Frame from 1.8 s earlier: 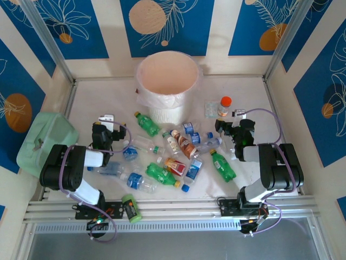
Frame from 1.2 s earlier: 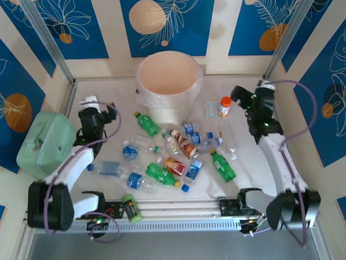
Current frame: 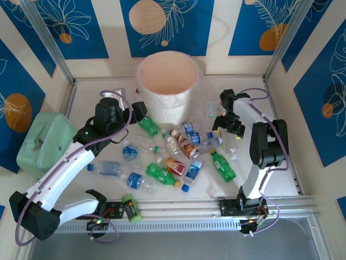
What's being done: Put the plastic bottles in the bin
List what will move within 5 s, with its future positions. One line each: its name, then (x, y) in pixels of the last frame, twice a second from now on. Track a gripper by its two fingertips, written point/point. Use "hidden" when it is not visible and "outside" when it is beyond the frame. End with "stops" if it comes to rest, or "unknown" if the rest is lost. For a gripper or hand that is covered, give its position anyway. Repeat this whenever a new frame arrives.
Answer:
clear unlabeled bottle: (229, 139) (229, 140) (229, 138) (224, 114) (205, 74) (180, 68) (171, 89) hidden hidden hidden hidden
robot's left gripper: (130, 109)/(144, 105) (132, 113)/(145, 109) (133, 114)/(145, 110) (131, 114)/(144, 109) (131, 115)/(144, 109) (131, 116)/(144, 111) (131, 119)/(144, 113) (128, 118)/(142, 112) (131, 119)/(144, 114) stops
robot's right gripper: (220, 133)/(237, 137) (223, 135)/(238, 138) (225, 137)/(236, 139) (222, 117)/(232, 119) (198, 61)/(208, 66) (177, 59)/(187, 69) (176, 58)/(188, 68) (178, 129)/(195, 128) (183, 149)/(200, 147) (182, 151)/(199, 148) (183, 153)/(198, 151)

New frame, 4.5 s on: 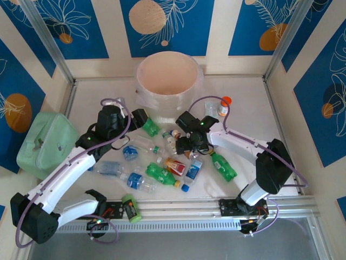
brown-labeled bottle: (185, 145) (181, 141) (177, 137) (174, 131) (174, 113) (174, 95) (174, 86) (174, 81) (183, 91) hidden hidden
robot's left gripper: (132, 119)/(145, 113) (133, 120)/(145, 114) (134, 118)/(147, 112) (150, 120)/(161, 114) (159, 117)/(163, 113) (162, 97)/(165, 94) (160, 55)/(163, 50) (157, 67)/(166, 58) (138, 60)/(150, 49) (104, 99)/(113, 88) (121, 115)/(128, 107)
robot's right gripper: (182, 151)/(199, 148) (183, 153)/(197, 151) (183, 151)/(195, 148) (172, 142)/(183, 139) (166, 141)/(177, 138) (172, 133)/(189, 129) (190, 135)/(207, 135) (191, 139)/(208, 140) (188, 136)/(206, 137) stops

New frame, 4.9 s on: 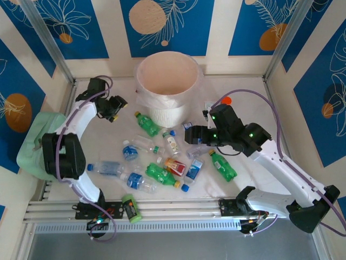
green bottle with yellow cap: (147, 124) (147, 124) (147, 125) (147, 125) (146, 126) (144, 124) (144, 116) (152, 107) (160, 100) (163, 100) (165, 100)
robot's left gripper: (118, 116)/(125, 107) (129, 115)/(136, 107) (132, 119)/(139, 112) (134, 120)/(140, 114) (135, 120)/(139, 116) (133, 118)/(137, 114) (122, 107)/(125, 103) (131, 89)/(133, 85) (152, 80)/(153, 77) (157, 82)/(158, 78) (158, 82)/(159, 79)
robot's right gripper: (188, 136)/(204, 137) (188, 138)/(205, 138) (188, 139)/(205, 140) (188, 139)/(205, 140) (188, 139)/(206, 140) (188, 139)/(205, 140) (179, 133)/(195, 133) (162, 118)/(178, 119) (161, 114)/(176, 115) (163, 113)/(174, 114) (164, 112)/(174, 113)

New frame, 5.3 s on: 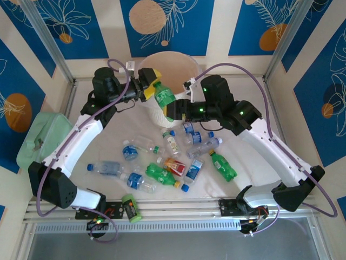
green bottle with yellow cap: (165, 100) (177, 74) (172, 62) (166, 86) (161, 97) stops
clear bottle with blue cap: (106, 168) (106, 168) (106, 168) (106, 168) (106, 168) (106, 168) (106, 168) (106, 168) (107, 166) (104, 139) (124, 101)
robot's left gripper: (157, 87)/(161, 76) (133, 87)/(147, 79) (125, 102)/(140, 96) (117, 110)/(133, 103) (109, 127)/(125, 119) (95, 167)/(108, 150) (97, 176)/(107, 159) (103, 176)/(110, 160) (106, 172)/(111, 161) (102, 146)/(108, 136) (121, 98)/(126, 90)
robot's right gripper: (166, 111)/(175, 112) (175, 87)/(184, 90) (170, 73)/(180, 76) (166, 76)/(179, 80) (166, 74)/(181, 77) (161, 96)/(177, 94) (165, 133)/(182, 129) (167, 135)/(183, 132) (167, 134)/(183, 132) (164, 132)/(181, 129) (161, 127)/(177, 126)

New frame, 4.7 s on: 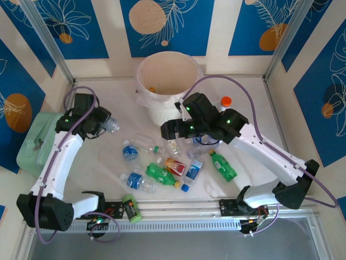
clear bottle with blue cap: (102, 120) (138, 90) (158, 83) (167, 86) (169, 83) (175, 74) (175, 60) (172, 67) (161, 81) (169, 91) (172, 91)
robot's left gripper: (99, 125)/(106, 116) (137, 92)/(141, 86) (159, 85)/(161, 81) (170, 88)/(170, 84) (171, 87)/(170, 82) (166, 89)/(170, 83) (128, 93)/(141, 85) (119, 116)/(132, 107) (119, 128)/(132, 119) (118, 136)/(131, 127) (118, 143)/(130, 135)
robot's right gripper: (164, 132)/(181, 129) (163, 121)/(177, 121) (168, 104)/(179, 108) (166, 99)/(174, 104) (167, 97)/(173, 101) (170, 92)/(176, 96) (173, 70)/(181, 75) (170, 74)/(179, 79) (168, 70)/(181, 77) (176, 69)/(192, 73) (203, 117)/(220, 120)

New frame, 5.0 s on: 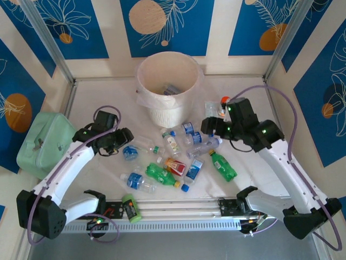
blue-labeled bottle with white cap: (132, 156) (133, 156) (133, 157) (134, 157) (134, 151) (142, 130) (154, 111) (156, 110) (157, 106) (157, 102) (157, 82)
robot's left gripper: (118, 146)/(130, 138) (119, 157)/(131, 150) (123, 157)/(134, 149) (125, 156)/(135, 150) (124, 153)/(133, 147) (138, 119)/(144, 114) (150, 109)/(152, 105) (152, 107)/(154, 102) (153, 106)/(155, 99) (155, 104)/(155, 97) (155, 87)/(158, 82)
robot's right gripper: (205, 126)/(222, 129) (209, 137)/(229, 144) (228, 132)/(245, 144) (219, 139)/(238, 149) (200, 135)/(217, 142) (166, 137)/(182, 135) (153, 131)/(169, 129) (151, 128)/(164, 126) (153, 126)/(162, 125) (150, 121)/(159, 121) (159, 113)/(174, 115)

